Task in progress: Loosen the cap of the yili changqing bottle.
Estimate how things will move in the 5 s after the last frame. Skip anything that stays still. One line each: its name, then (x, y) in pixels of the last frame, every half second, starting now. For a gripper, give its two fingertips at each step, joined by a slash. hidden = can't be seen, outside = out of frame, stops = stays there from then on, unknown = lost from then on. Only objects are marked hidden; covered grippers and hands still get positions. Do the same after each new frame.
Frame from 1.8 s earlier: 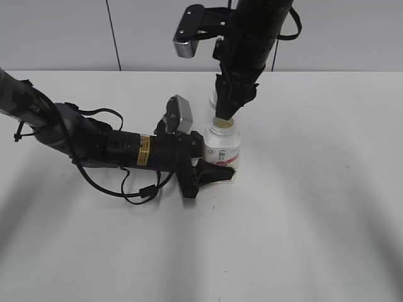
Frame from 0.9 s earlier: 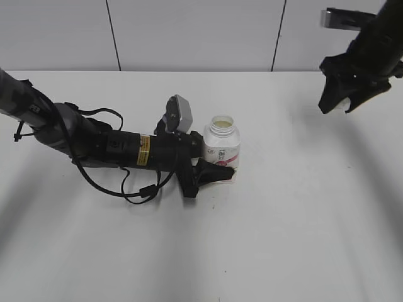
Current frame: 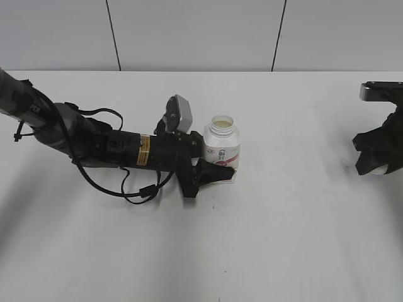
white bottle cap: (375, 165) (372, 172) (372, 173) (370, 179) (365, 183) stops
robot's left gripper: (228, 160)/(233, 175) (228, 160)/(233, 175) (228, 160)/(233, 175) (228, 160)/(233, 175) (228, 160)/(233, 175) (228, 158)/(233, 175) (227, 153)/(235, 172) (231, 147)/(237, 169) (233, 116)/(239, 139) (203, 64)/(216, 88) outside/(113, 19)
robot's right gripper: (362, 173)/(383, 171) (359, 179)/(379, 178) (360, 181)/(380, 179) (358, 186)/(380, 185) (356, 181)/(387, 181) (358, 168)/(390, 168) (359, 167)/(391, 167) (359, 167)/(391, 167) (359, 167)/(391, 167) (360, 167)/(392, 167) (363, 177)/(396, 177)

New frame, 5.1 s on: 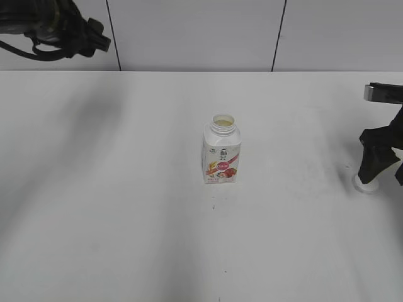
robot's left gripper: (58, 12)/(93, 28) (71, 88)/(107, 92) (28, 135)/(68, 140) outside/(29, 160) outside outside stops
robot's right gripper: (364, 180)/(397, 181) (376, 174)/outside (393, 155)/outside outside outside outside stops

